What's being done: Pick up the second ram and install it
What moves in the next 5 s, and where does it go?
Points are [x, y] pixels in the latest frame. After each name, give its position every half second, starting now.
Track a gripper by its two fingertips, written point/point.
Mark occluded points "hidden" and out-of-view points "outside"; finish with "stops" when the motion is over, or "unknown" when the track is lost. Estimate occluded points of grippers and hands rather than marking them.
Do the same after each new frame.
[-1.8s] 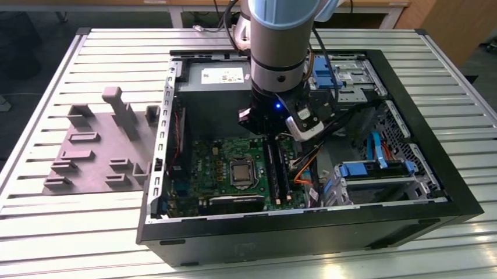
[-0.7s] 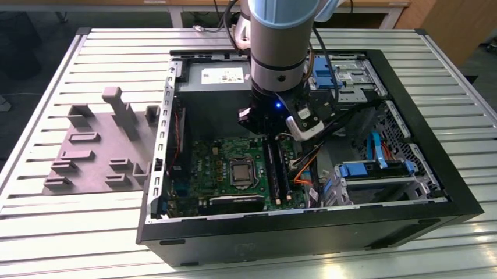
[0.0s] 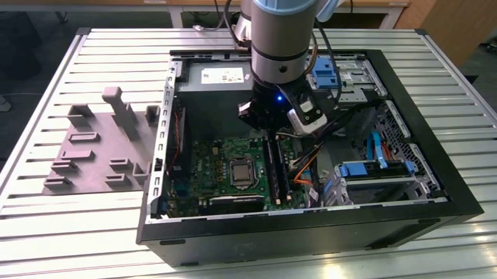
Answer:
gripper: [272, 139]/[271, 139] [272, 138]/[272, 138] [272, 138]/[272, 138] [272, 139]/[272, 139] [272, 141]/[272, 141] [273, 144]/[273, 144] [273, 146]/[273, 146] [274, 149]/[274, 149] [274, 152]/[274, 152] [275, 155]/[275, 155] [275, 158]/[275, 158]

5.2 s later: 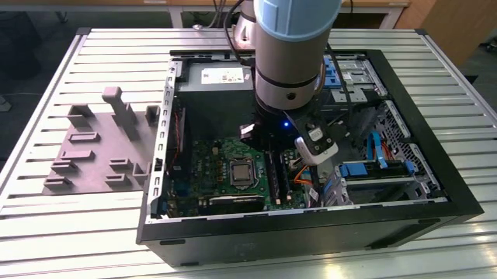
gripper: [276, 159]/[275, 159] [276, 162]/[276, 162] [277, 166]/[276, 166] [277, 169]/[277, 169] [278, 172]/[277, 172] [278, 174]/[278, 174] stops

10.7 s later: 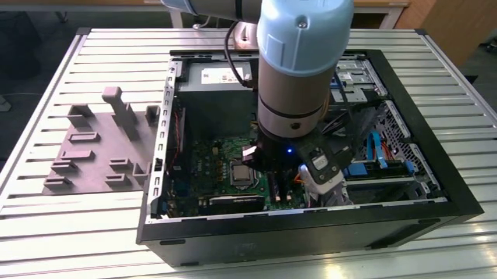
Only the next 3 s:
gripper: [278, 178]/[277, 178] [278, 176]/[278, 176] [278, 176]/[278, 176] [278, 173]/[278, 173] [277, 169]/[277, 169] stops

